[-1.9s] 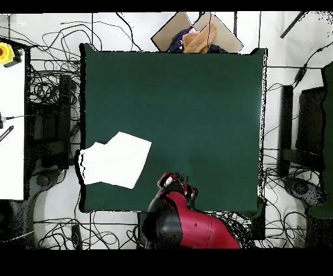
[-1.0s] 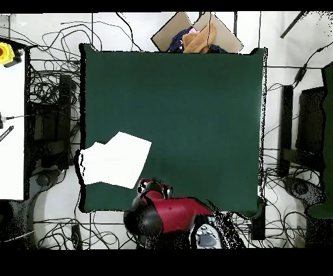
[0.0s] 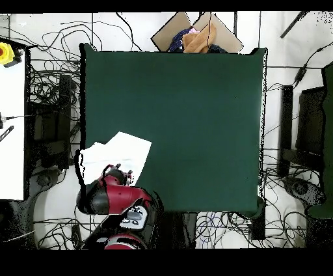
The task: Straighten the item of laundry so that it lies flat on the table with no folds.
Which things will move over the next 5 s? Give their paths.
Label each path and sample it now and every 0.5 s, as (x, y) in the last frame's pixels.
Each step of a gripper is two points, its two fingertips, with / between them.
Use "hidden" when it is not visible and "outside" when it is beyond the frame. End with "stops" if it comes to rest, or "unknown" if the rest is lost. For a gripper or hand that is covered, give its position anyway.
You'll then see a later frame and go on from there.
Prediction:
white T-shirt: (116, 161) (116, 161) (116, 161) (116, 160) (116, 162) (118, 165) (121, 167) (117, 169) (113, 171) (116, 169) (117, 169)
gripper: (121, 167)/(129, 171) (119, 151)/(127, 156) (121, 148)/(128, 153) (126, 151)/(126, 151) (130, 157)/(130, 157) (139, 175)/(139, 175) (157, 172)/(157, 172) (132, 177)/(132, 177) (101, 189)/(101, 189) (83, 176)/(83, 176) (95, 152)/(95, 152)

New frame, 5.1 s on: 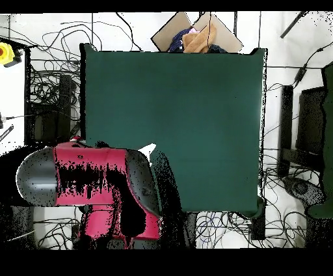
white T-shirt: (117, 169) (117, 169) (117, 169) (117, 169) (117, 169) (117, 169) (117, 169) (119, 168) (127, 168) (138, 162) (147, 157)
gripper: (106, 147)/(106, 147) (137, 115)/(137, 115) (142, 116)/(142, 116) (135, 136)/(144, 141) (114, 156)/(123, 159) (101, 172)/(110, 174) (103, 176)/(111, 177) (106, 174)/(113, 176) (120, 176)/(120, 176) (131, 168)/(131, 168) (137, 163)/(137, 163)

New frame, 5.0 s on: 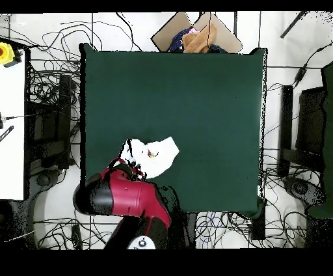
white T-shirt: (147, 157) (126, 148) (88, 150) (82, 148) (107, 143) (120, 143) (119, 143) (130, 144) (136, 141) (141, 134) (144, 120)
gripper: (137, 163)/(137, 163) (119, 155)/(119, 155) (78, 159)/(78, 159) (69, 158)/(69, 158) (114, 152)/(114, 152) (113, 150)/(113, 150) (117, 152)/(117, 152) (130, 153)/(130, 153) (136, 151)/(136, 151) (144, 141)/(144, 141) (144, 125)/(144, 125)

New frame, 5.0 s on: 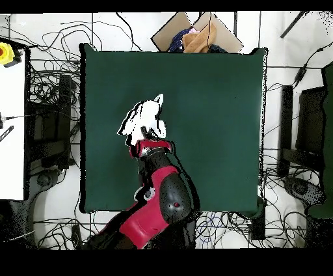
white T-shirt: (144, 120) (150, 115) (165, 111) (164, 111) (140, 120) (140, 130) (152, 130) (153, 136) (156, 146) (156, 144) (161, 143)
gripper: (144, 125)/(144, 125) (149, 121)/(149, 121) (168, 114)/(168, 114) (169, 115)/(169, 115) (106, 131)/(106, 131) (130, 130)/(130, 130) (147, 133)/(147, 133) (153, 144)/(153, 144) (156, 153)/(156, 153) (154, 151)/(154, 151) (158, 150)/(158, 150)

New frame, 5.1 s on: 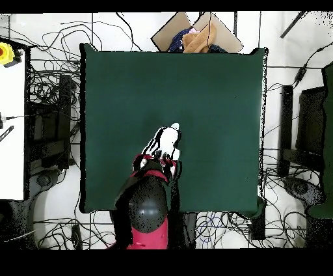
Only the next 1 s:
gripper: (161, 151)/(164, 152) (168, 153)/(180, 156) (189, 146)/(201, 149)

